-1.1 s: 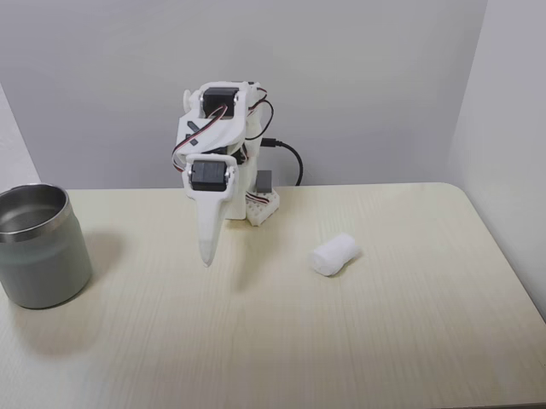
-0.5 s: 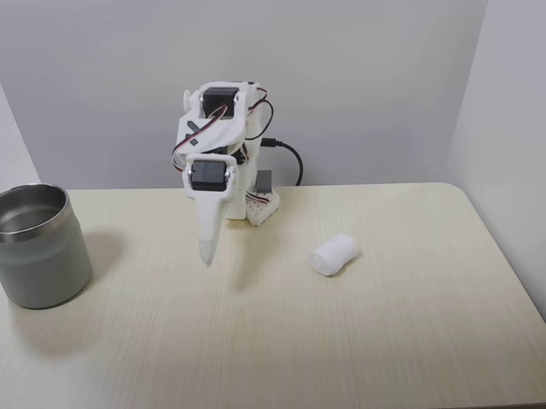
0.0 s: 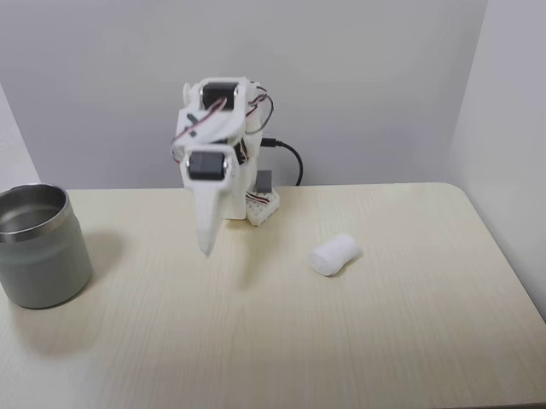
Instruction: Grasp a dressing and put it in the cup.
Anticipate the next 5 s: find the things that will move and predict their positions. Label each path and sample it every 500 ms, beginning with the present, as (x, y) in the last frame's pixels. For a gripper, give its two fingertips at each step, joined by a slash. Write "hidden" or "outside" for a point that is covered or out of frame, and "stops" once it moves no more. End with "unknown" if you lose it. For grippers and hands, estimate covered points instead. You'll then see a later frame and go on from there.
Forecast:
white gauze roll: (334, 255) (334, 255) (334, 255) (334, 255) (334, 255) (337, 256) (338, 238) (338, 215) (330, 171) (224, 169) (53, 170)
white robot gripper: (207, 251)/(206, 256) (230, 194)/(234, 195) (294, 191)/(313, 184) (325, 209)/(361, 216) (319, 236)/(362, 260) (318, 255)/(357, 279) (321, 242)/(354, 260) (326, 223)/(352, 232) (317, 180)/(340, 180) (225, 176)/(224, 174) (56, 176)/(32, 174)

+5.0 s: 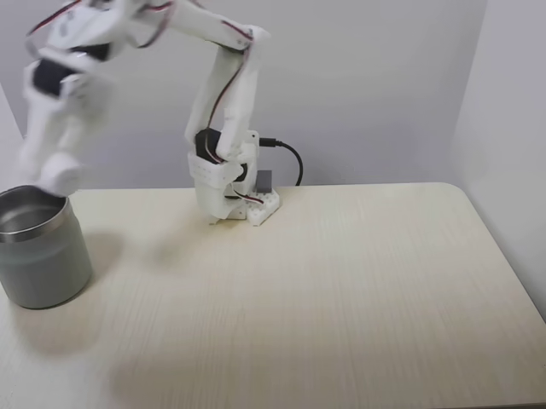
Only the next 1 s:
white gauze roll: (53, 170) (19, 173) (13, 177)
white robot gripper: (56, 176)/(32, 174) (31, 178)/(4, 177) (38, 181)/(0, 180)

